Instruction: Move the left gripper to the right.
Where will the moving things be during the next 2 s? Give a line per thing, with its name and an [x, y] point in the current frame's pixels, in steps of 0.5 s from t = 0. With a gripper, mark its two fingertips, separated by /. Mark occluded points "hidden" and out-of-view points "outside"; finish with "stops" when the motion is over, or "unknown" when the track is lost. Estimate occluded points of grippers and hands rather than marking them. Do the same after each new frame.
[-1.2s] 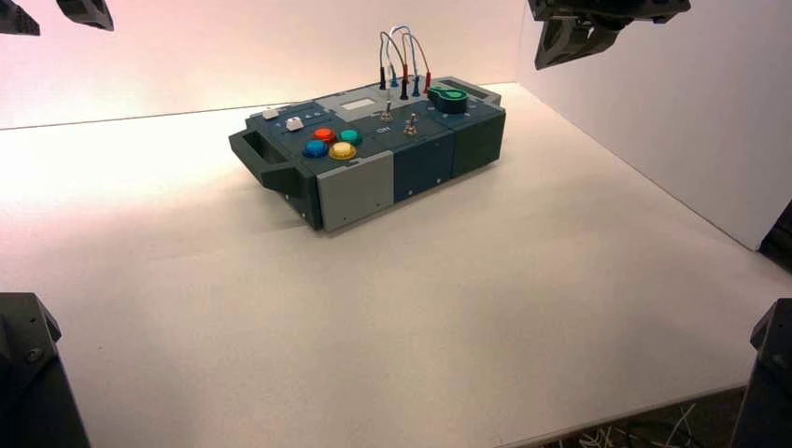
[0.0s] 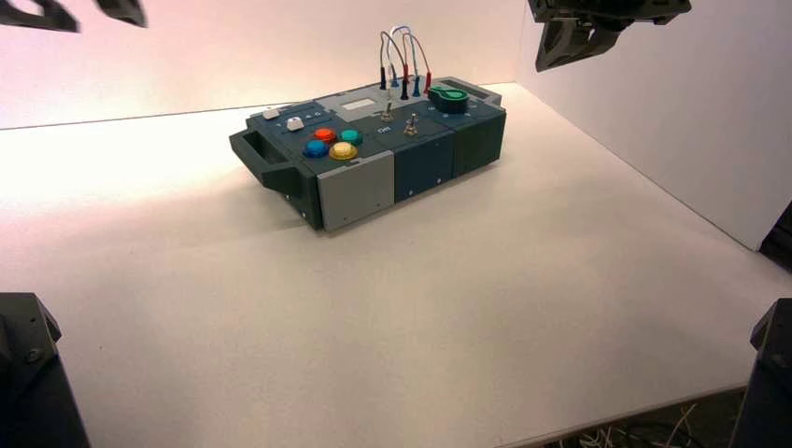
robot's left gripper: [47, 26]/[162, 18] [216, 48]/[303, 46] [347, 38]/[425, 38] [424, 29]/[504, 30] [428, 22]/[506, 23]

